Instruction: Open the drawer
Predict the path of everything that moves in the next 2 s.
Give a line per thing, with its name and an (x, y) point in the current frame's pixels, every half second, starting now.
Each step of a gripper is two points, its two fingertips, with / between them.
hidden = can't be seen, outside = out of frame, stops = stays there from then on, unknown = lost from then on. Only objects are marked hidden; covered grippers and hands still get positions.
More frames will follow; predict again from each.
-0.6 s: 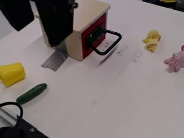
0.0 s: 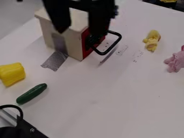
black robot gripper: (60, 33)/(94, 43) (100, 38)/(125, 48) (112, 40)/(132, 49) (109, 44)/(125, 53) (109, 52)/(118, 56)

